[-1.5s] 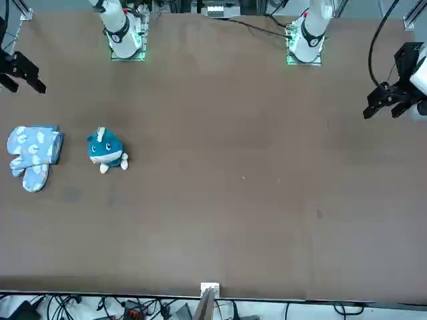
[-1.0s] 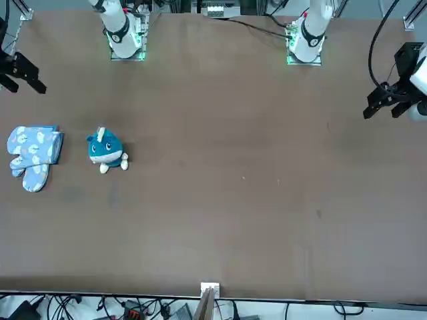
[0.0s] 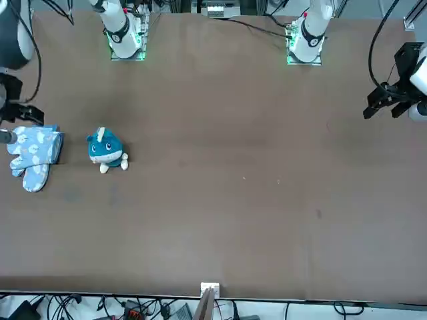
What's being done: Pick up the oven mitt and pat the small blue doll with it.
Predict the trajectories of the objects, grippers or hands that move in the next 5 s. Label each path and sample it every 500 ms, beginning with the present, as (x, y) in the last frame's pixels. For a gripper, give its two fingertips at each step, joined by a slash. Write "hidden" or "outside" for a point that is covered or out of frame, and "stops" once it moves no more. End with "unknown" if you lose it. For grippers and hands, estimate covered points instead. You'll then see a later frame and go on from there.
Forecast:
left gripper: (43, 125)/(33, 120) (50, 133)/(43, 126) (58, 141)/(52, 133) (62, 148)/(58, 138) (63, 149)/(61, 140) (63, 148)/(61, 141) (61, 147)/(60, 142) (60, 146)/(59, 143) (60, 146)/(59, 144) (59, 146)/(58, 144) (51, 143)/(50, 141)

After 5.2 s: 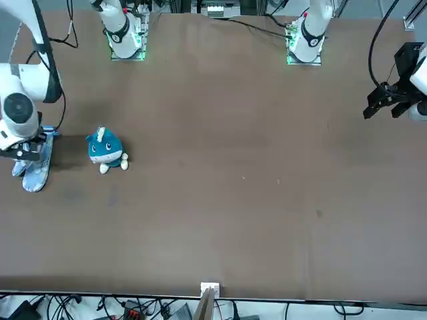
blue patterned oven mitt: (25, 143) (35, 130) (48, 121) (61, 129) (69, 149) (68, 169) (50, 160) (57, 152) (68, 153) (59, 163) (54, 142)
left gripper: (45, 139)/(45, 137) (39, 124)/(38, 121) (41, 113)/(40, 111) (52, 121)/(51, 119) (61, 144)/(61, 142) (57, 163)/(57, 161) (42, 157)/(42, 155) (49, 149)/(49, 147) (57, 149)/(57, 147) (47, 158)/(47, 157) (46, 142)/(45, 140)

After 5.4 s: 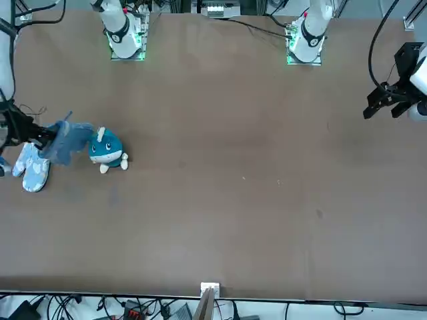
blue patterned oven mitt: (67, 141) (62, 149) (50, 158) (17, 133) (1, 124) (1, 137) (11, 142) (23, 145) (30, 146) (35, 146) (36, 146)
left gripper: (55, 137)/(55, 135) (51, 145)/(50, 143) (38, 151)/(37, 149) (7, 122)/(6, 120) outside outside (16, 135)/(15, 133) (36, 141)/(35, 139) (47, 143)/(46, 141) (61, 146)/(61, 143) (61, 150)/(59, 142)

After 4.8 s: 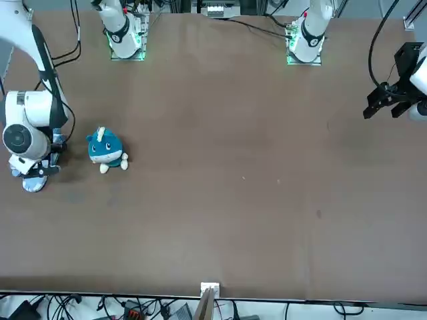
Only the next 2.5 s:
left gripper: (65, 150)/(64, 142) (56, 151)/(53, 142) (47, 144)/(23, 141) (35, 125)/(9, 124) (41, 113)/(13, 112) (40, 106)/(13, 105)

